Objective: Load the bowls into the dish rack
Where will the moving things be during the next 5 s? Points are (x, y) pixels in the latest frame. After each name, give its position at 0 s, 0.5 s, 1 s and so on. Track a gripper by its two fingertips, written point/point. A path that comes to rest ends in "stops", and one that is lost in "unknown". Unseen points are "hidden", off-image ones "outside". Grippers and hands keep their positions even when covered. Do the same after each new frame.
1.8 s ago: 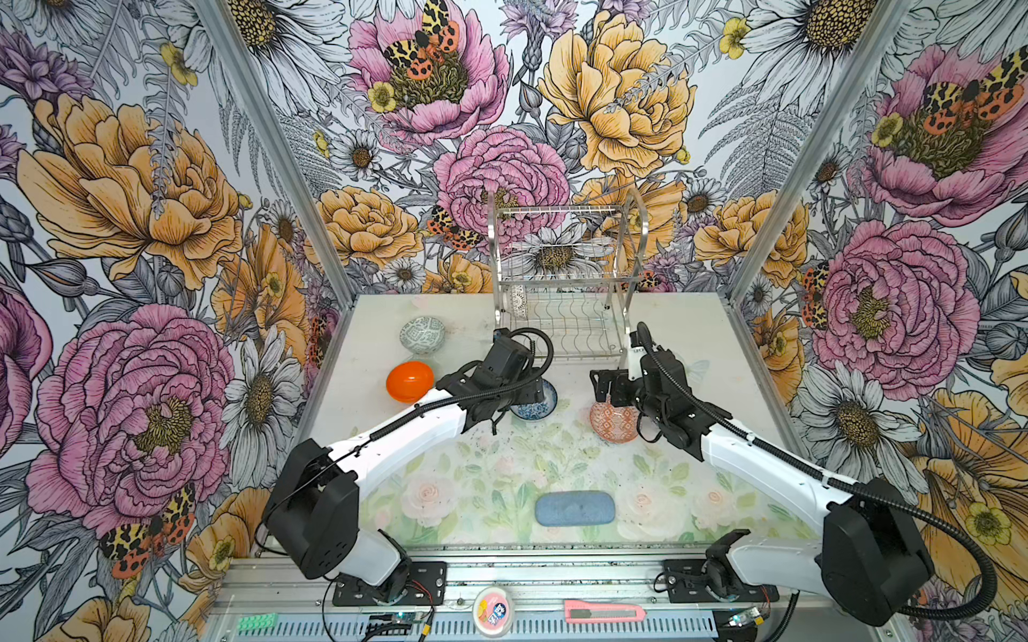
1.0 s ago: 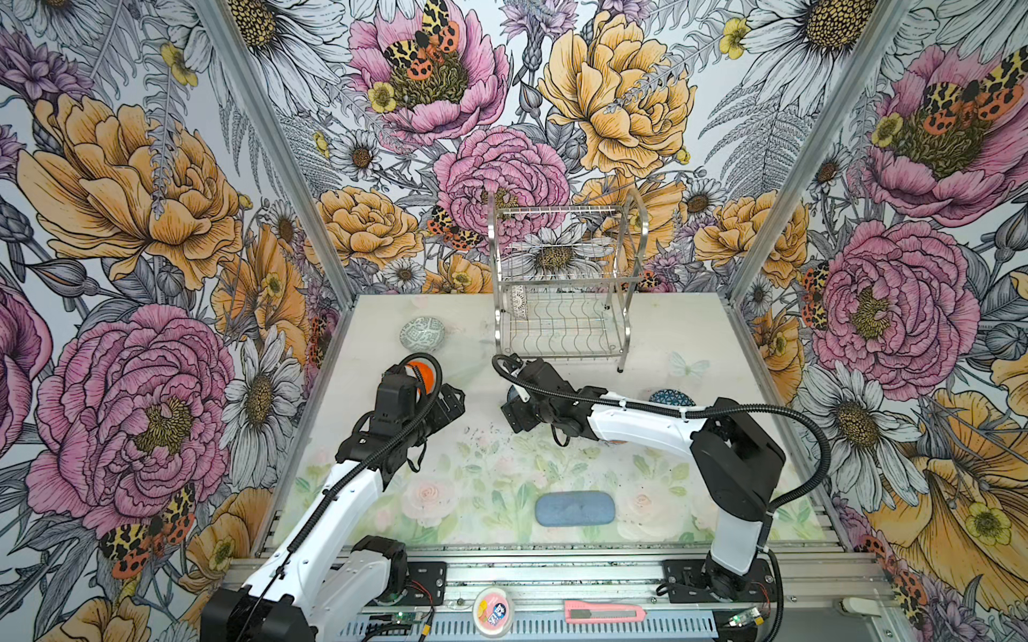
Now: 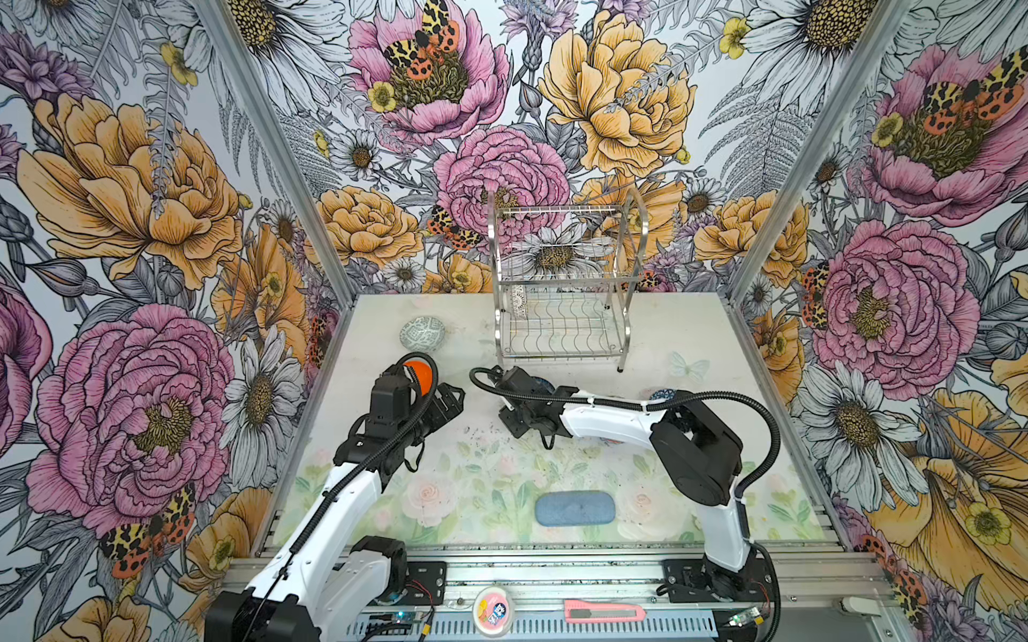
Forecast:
blue and white floral bowl: (532, 398) (534, 398) (536, 399) (532, 393) (536, 368) (540, 346) (540, 331) (540, 318) (540, 310) (541, 305) (543, 301)
left gripper: (455, 387)/(464, 404) (455, 387)/(464, 404) (456, 388)/(464, 404) (456, 386)/(465, 402) (466, 379)/(480, 389) (474, 373)/(493, 377) (477, 369)/(496, 374) (480, 366)/(500, 372) stops
right gripper: (501, 412)/(516, 435) (507, 418)/(517, 431) (509, 419)/(516, 428) (512, 407)/(519, 414) (520, 376)/(525, 384) (524, 350)/(528, 358) (525, 331)/(530, 339) (525, 318)/(530, 324) (527, 307)/(532, 315) (530, 299)/(534, 307) (531, 293)/(536, 301)

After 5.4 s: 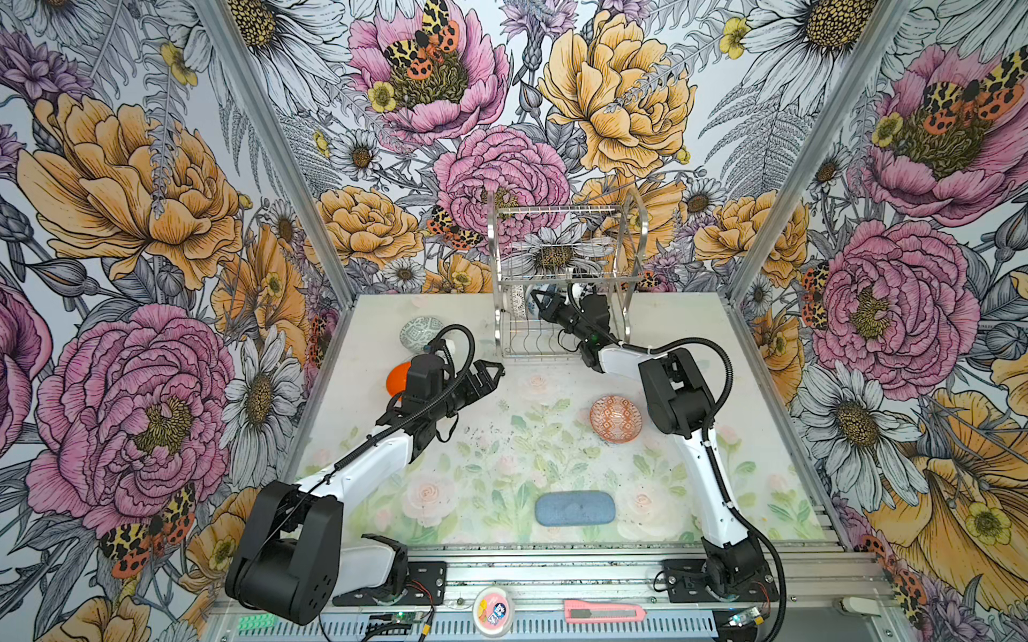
left gripper: (485, 361)/(504, 368) (487, 360)/(506, 367) (496, 350)/(516, 355) (501, 343)/(522, 348) (501, 344)/(522, 349) (503, 345)/(524, 350) (503, 347)/(525, 351) (503, 346)/(525, 351) (501, 345)/(524, 350) (495, 353)/(518, 356) (491, 360)/(515, 364)
right gripper: (530, 292)/(535, 300) (528, 292)/(533, 300) (528, 292)/(533, 300) (528, 292)/(533, 300) (529, 292)/(534, 300) (532, 292)/(537, 300) (532, 293)/(537, 302) (532, 294)/(539, 307) (533, 297)/(543, 317) (531, 301)/(542, 324) (523, 313)/(538, 336)

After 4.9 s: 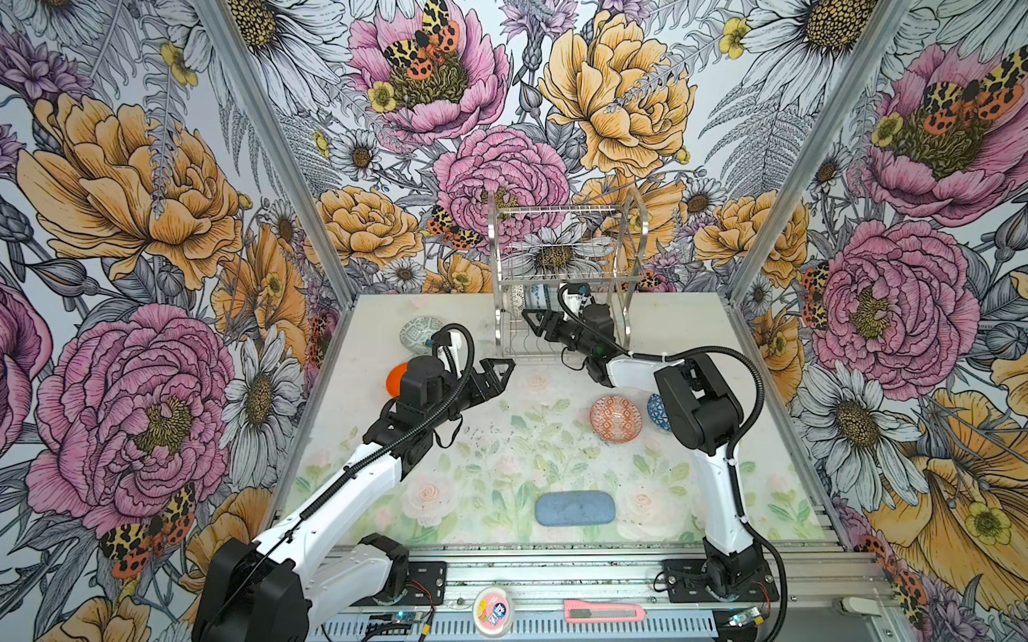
plain orange bowl: (410, 380) (410, 380) (410, 380) hidden (410, 380) (410, 380) (410, 382) (417, 386) (445, 382) (501, 390) (511, 400)
left gripper: (491, 360)/(516, 363) (488, 363)/(511, 368) (471, 364)/(490, 374) (437, 360)/(449, 377) (429, 376)/(431, 384) (426, 381)/(437, 384) (428, 386)/(437, 387) (436, 386)/(443, 388) (464, 382)/(471, 384) (520, 392)/(527, 393) (530, 404)/(537, 406)
right gripper: (522, 311)/(537, 334) (526, 322)/(543, 346) (523, 341)/(542, 367) (522, 359)/(546, 387) (520, 374)/(545, 403) (531, 378)/(555, 409) (540, 374)/(564, 408) (543, 372)/(566, 406) (557, 364)/(578, 398) (596, 351)/(612, 387) (607, 352)/(624, 389)

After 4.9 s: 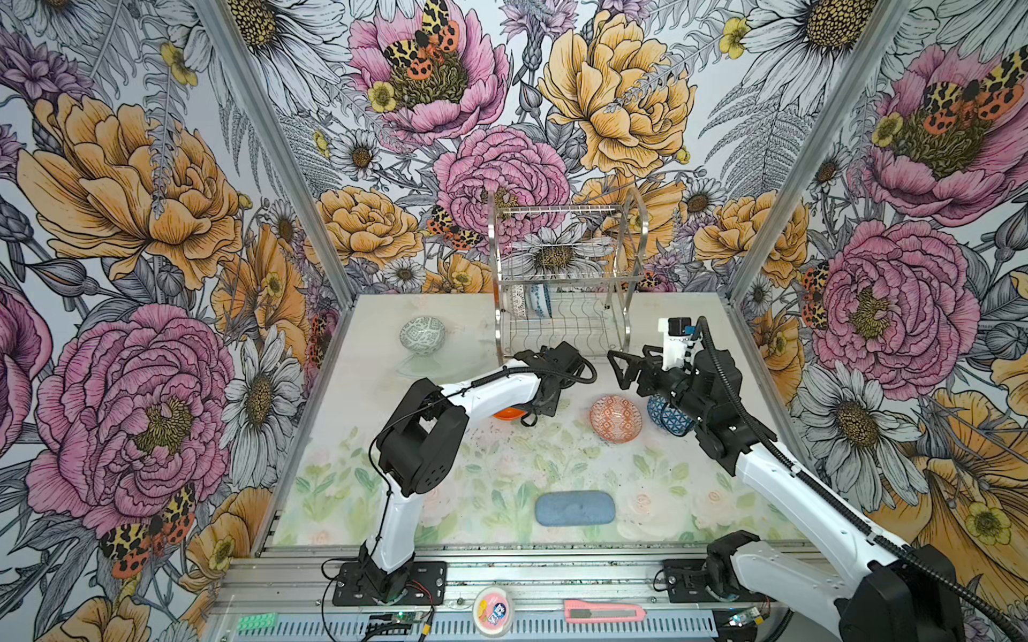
left gripper: (530, 404)/(537, 406) (530, 404)/(537, 406) (528, 404)/(538, 406) (527, 398)/(545, 401) (503, 386)/(522, 393) (463, 371)/(474, 388) (440, 376)/(458, 387) stops
right gripper: (607, 351)/(623, 388) (609, 353)/(625, 390) (609, 355)/(625, 392) (609, 355)/(625, 392) (588, 362)/(605, 398) (537, 382)/(554, 412) (488, 408)/(504, 432) (483, 409)/(500, 432) (486, 413)/(502, 433) (488, 415)/(497, 426) (490, 407)/(498, 416)

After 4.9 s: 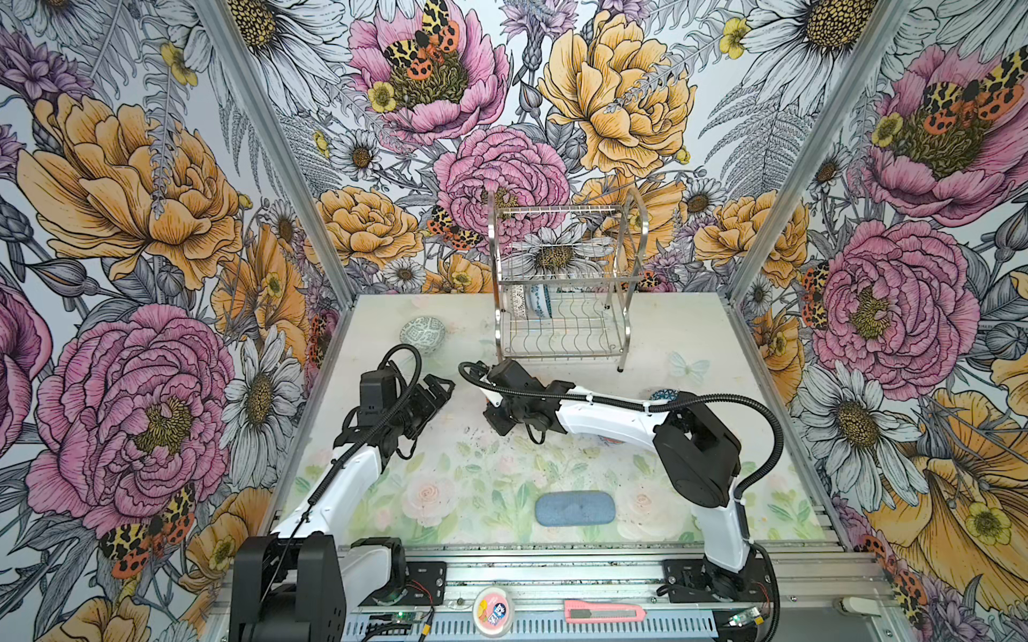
plain orange bowl: hidden hidden (537, 361) (556, 343) (567, 329) (557, 315) (559, 312) (561, 307) (564, 300) stops
left gripper: (435, 376)/(453, 387) (440, 375)/(460, 385) (446, 374)/(466, 384) (464, 367)/(486, 377) (482, 356)/(504, 368) (501, 347)/(525, 355) (505, 341)/(529, 349) stops
right gripper: (487, 411)/(495, 421) (503, 390)/(510, 399) (519, 370)/(525, 378) (543, 344)/(549, 352) (557, 324)/(562, 332) (549, 308)/(554, 316) (552, 303)/(557, 311) (554, 298)/(559, 306) (556, 289)/(561, 297) stops

